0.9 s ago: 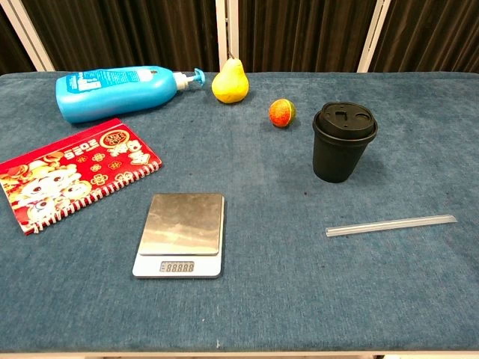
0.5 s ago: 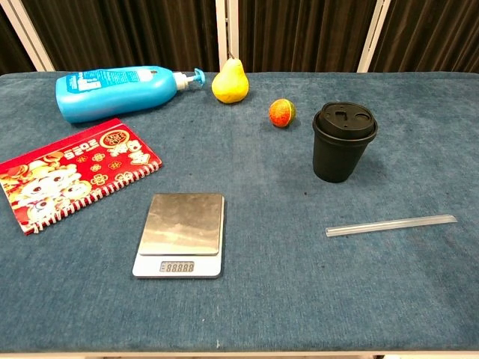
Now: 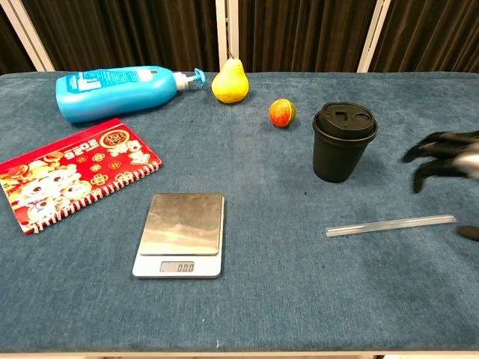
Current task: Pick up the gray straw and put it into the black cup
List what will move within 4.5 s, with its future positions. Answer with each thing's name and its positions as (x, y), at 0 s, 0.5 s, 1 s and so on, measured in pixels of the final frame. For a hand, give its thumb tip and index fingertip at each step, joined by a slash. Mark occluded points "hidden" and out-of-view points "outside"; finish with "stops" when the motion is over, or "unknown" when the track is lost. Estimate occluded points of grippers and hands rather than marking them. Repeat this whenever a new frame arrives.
gray translucent straw: (391, 225) (391, 225) (393, 222) (380, 186) (380, 58) (377, 32) (364, 44) (358, 57) (367, 73) (365, 113)
five-fingered robot hand: (458, 231)/(417, 190) (386, 235)/(363, 212) (380, 235)/(369, 220) (370, 192)/(365, 179) (376, 55)/(374, 38) (375, 11)/(380, 3) (362, 33)/(366, 20) (354, 51)/(359, 35) (367, 66)/(364, 55) (412, 47)/(412, 37)

